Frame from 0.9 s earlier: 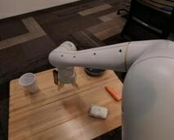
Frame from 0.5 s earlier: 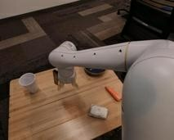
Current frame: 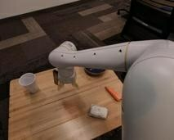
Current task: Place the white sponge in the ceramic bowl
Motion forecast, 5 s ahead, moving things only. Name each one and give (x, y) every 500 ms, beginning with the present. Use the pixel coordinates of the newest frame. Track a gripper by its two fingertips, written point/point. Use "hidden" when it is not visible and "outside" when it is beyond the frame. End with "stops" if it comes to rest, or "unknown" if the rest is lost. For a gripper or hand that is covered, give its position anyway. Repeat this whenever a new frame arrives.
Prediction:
robot's right gripper: (61, 92)/(78, 90) (61, 92)/(78, 90) (61, 92)/(78, 90) (61, 92)/(78, 90) (61, 92)/(78, 90) (61, 92)/(78, 90) (63, 95)/(80, 90) (70, 103)/(85, 94) (83, 108)/(94, 94) (94, 111)/(99, 96) (94, 112)/(96, 95)

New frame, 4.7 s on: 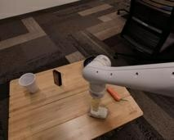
white sponge: (98, 112) (98, 112) (98, 112) (99, 112) (100, 110) (106, 100) (114, 90) (118, 80) (113, 67) (105, 62) (97, 61)
robot's right gripper: (95, 111)/(99, 95) (94, 114)/(95, 97) (97, 119)/(97, 102) (99, 121)/(98, 104) (99, 115)/(99, 108) (107, 98)/(107, 97) (111, 92)/(111, 91) (119, 81)/(119, 80) (112, 67)/(112, 66) (99, 63)/(99, 62) (95, 65)/(94, 60)

